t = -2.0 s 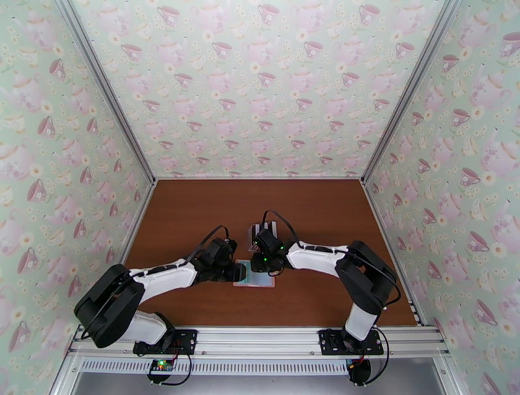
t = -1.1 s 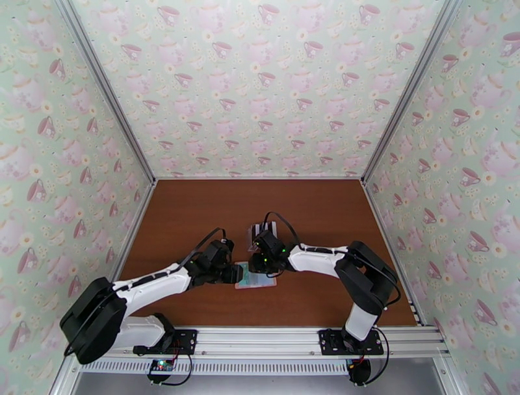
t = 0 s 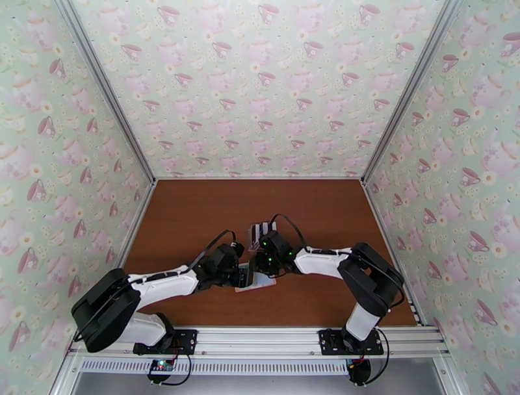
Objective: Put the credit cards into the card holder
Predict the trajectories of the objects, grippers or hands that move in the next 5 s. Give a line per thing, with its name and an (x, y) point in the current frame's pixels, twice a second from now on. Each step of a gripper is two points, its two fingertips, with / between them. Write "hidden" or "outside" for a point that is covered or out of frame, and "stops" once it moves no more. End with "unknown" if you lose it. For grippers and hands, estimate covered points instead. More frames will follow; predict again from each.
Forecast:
left gripper: (246, 276)/(245, 284) (251, 276)/(250, 283) (253, 273)/(252, 281) (254, 271)/(252, 278) (253, 269)/(252, 277) (253, 269)/(251, 277) (253, 268)/(251, 276) (253, 268)/(251, 276) (253, 268)/(252, 276) (255, 269)/(253, 277) (258, 269)/(255, 278)
right gripper: (249, 266)/(251, 271) (249, 263)/(252, 268) (257, 262)/(259, 267) (261, 261)/(263, 267) (259, 259)/(261, 264) (259, 258)/(261, 263) (258, 258)/(261, 263) (257, 258)/(259, 263) stops

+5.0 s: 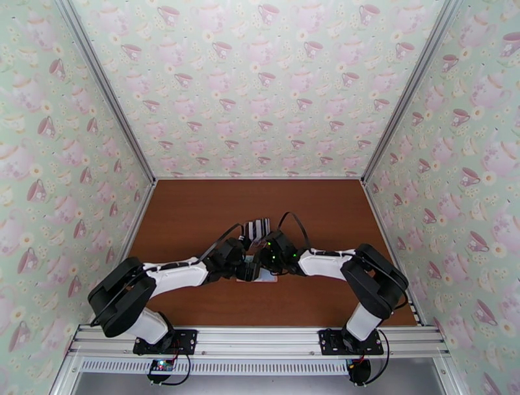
left gripper: (258, 269)/(255, 278) (259, 268)/(257, 276) (259, 268)/(257, 276) (258, 269)/(256, 277) (257, 270)/(254, 278) (253, 266)/(250, 275) (240, 266)/(239, 275) (235, 265)/(234, 274) (235, 264)/(234, 273) (234, 263)/(233, 271) (235, 259)/(234, 267)
right gripper: (253, 259)/(256, 265) (253, 251)/(257, 257) (258, 258)/(261, 263) (255, 254)/(258, 260) (252, 251)/(255, 257) (248, 253)/(251, 258) (242, 256)/(251, 262) (238, 256)/(251, 264) (236, 254)/(251, 263) (237, 258)/(251, 267) (237, 261)/(251, 270)

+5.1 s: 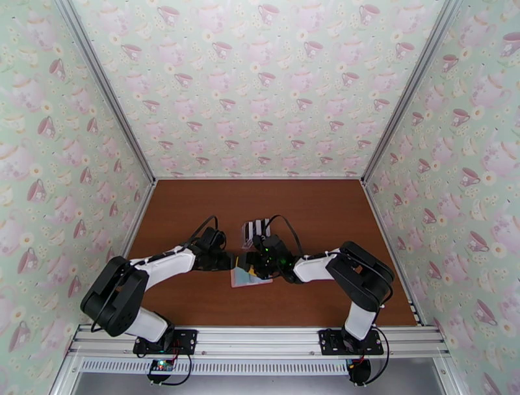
left gripper: (236, 258)/(235, 267) (236, 257)/(235, 266) (236, 252)/(235, 260) (238, 238)/(239, 245) (241, 222)/(243, 229) (243, 223)/(244, 230) (244, 227)/(244, 234) stops
right gripper: (237, 262)/(251, 271) (238, 261)/(252, 270) (239, 254)/(250, 263) (244, 242)/(249, 248) (253, 237)/(257, 242) (257, 228)/(260, 234) (261, 223)/(265, 228) (260, 224)/(265, 228) stops

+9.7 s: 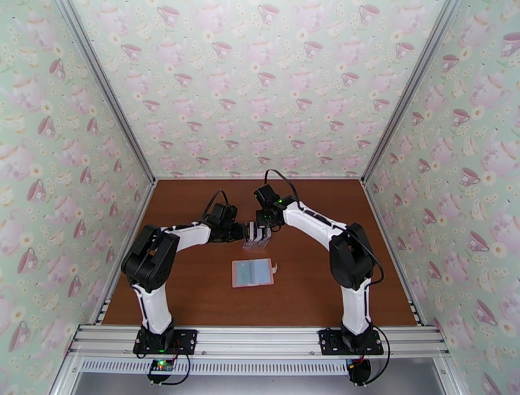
black credit card: hidden hidden hidden (256, 229) (256, 229) (256, 229) (257, 226) (263, 224) (267, 231) (266, 252) (257, 263)
left gripper: (248, 228)/(248, 236) (248, 228)/(248, 236) (248, 228)/(248, 236) (248, 228)/(248, 236) (248, 228)/(248, 236) (248, 228)/(248, 236) (248, 228)/(248, 236) (246, 227)/(246, 234) (242, 223)/(243, 231) (238, 234)/(239, 242) (239, 255)/(239, 263)
right gripper: (258, 223)/(262, 225) (255, 224)/(260, 226) (254, 226)/(259, 227) (254, 227)/(258, 228) (254, 228)/(258, 228) (255, 228)/(257, 228) (256, 224)/(259, 224) (263, 221)/(265, 222) (268, 227)/(270, 229) (268, 247)/(270, 249) (260, 257)/(262, 259)

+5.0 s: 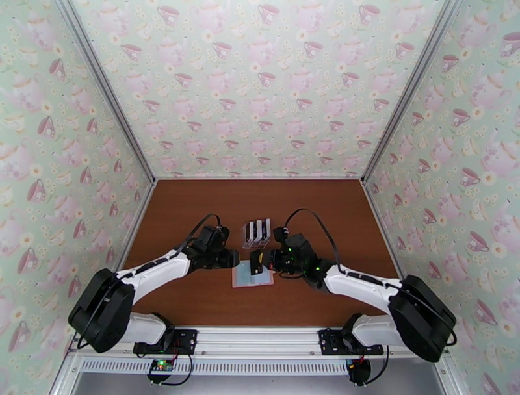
left gripper: (239, 255)/(239, 263) (242, 264)/(241, 272) stops
right gripper: (260, 257)/(262, 259) (259, 262)/(260, 264) (258, 264)/(260, 266) stops

